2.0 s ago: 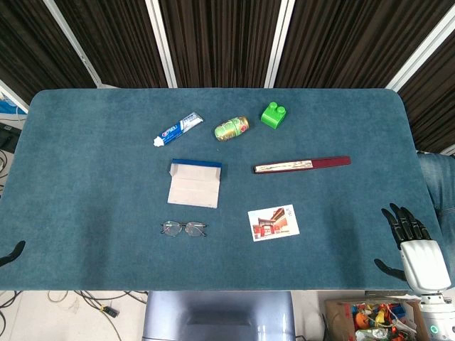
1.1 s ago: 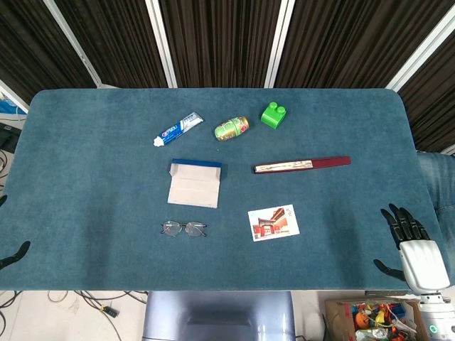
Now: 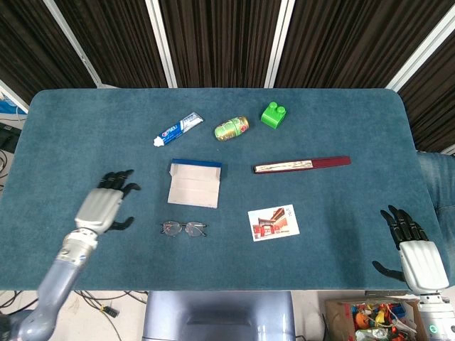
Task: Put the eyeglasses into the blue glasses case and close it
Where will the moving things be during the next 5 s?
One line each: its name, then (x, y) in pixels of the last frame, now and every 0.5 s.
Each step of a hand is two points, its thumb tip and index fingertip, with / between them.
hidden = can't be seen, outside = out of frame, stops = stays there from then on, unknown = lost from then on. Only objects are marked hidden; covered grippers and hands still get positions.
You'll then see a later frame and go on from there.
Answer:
thin-framed eyeglasses: (184, 229) (184, 229) (184, 229) (184, 229) (184, 229) (184, 229) (184, 229) (182, 229) (182, 226) (184, 217) (189, 201)
left robot hand: (133, 218)/(140, 189) (174, 226)/(181, 207) (178, 227)/(182, 216) (182, 227)/(184, 220) (183, 227)/(184, 223) (183, 227)/(184, 224) (183, 227)/(184, 224) (183, 227)/(184, 224) (182, 224)/(183, 221) (184, 214)/(184, 211) (188, 200)/(188, 196)

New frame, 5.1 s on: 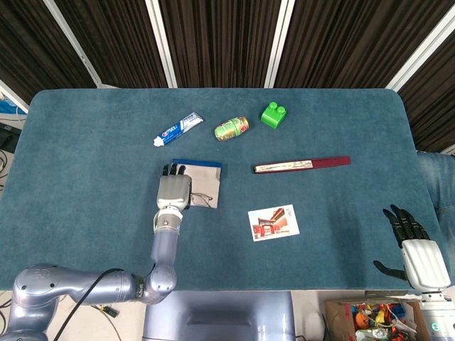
thin-framed eyeglasses: (190, 198) (191, 188) (194, 182) (196, 181) (197, 178) stops
left robot hand: (188, 197)/(189, 193) (189, 187)/(189, 183) (192, 181)/(192, 177) (194, 179)/(194, 176) (195, 177)/(195, 174) (195, 176)/(195, 172) (196, 176)/(196, 172) (199, 177)/(199, 169) (202, 179)/(203, 165) (197, 193)/(202, 170) (194, 207)/(198, 177)

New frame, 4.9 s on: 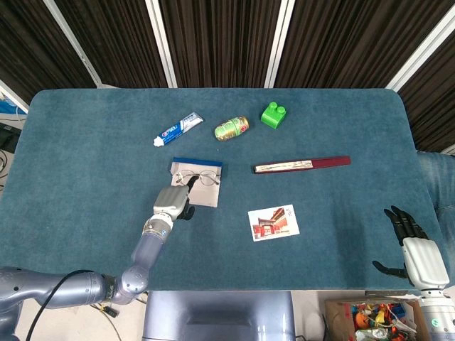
left robot hand: (193, 207)/(198, 177) (195, 208)/(199, 178) (194, 206)/(198, 177) (195, 205)/(198, 175) (195, 205)/(198, 175) (194, 203)/(197, 173) (194, 200)/(196, 171) (193, 198)/(196, 169) (194, 195)/(196, 166) (196, 197)/(199, 170) (191, 207)/(198, 178)

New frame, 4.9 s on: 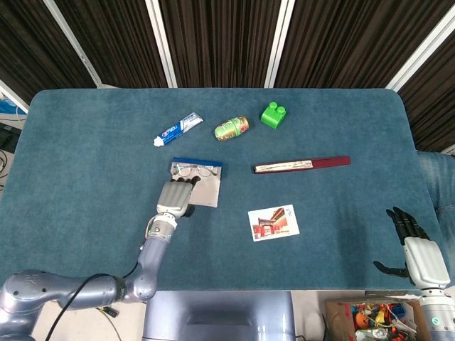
blue glasses case: (196, 182) (196, 182) (196, 182) (196, 182) (196, 179) (198, 173) (198, 170) (198, 169) (198, 169) (198, 170) (190, 181)
left robot hand: (193, 206)/(199, 178) (182, 213)/(194, 176) (186, 209)/(198, 175) (188, 206)/(199, 175) (187, 202)/(199, 173) (190, 195)/(201, 170) (189, 191)/(198, 168) (188, 188)/(195, 168) (186, 188)/(193, 169) (183, 189)/(190, 171) (174, 195)/(178, 179)

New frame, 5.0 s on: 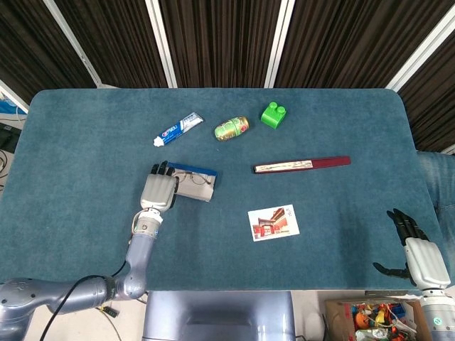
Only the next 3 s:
left robot hand: (174, 195)/(178, 179) (173, 195)/(176, 178) (173, 188)/(178, 170) (174, 182)/(180, 164) (175, 178)/(180, 158) (176, 175)/(181, 152) (177, 179)/(183, 146)

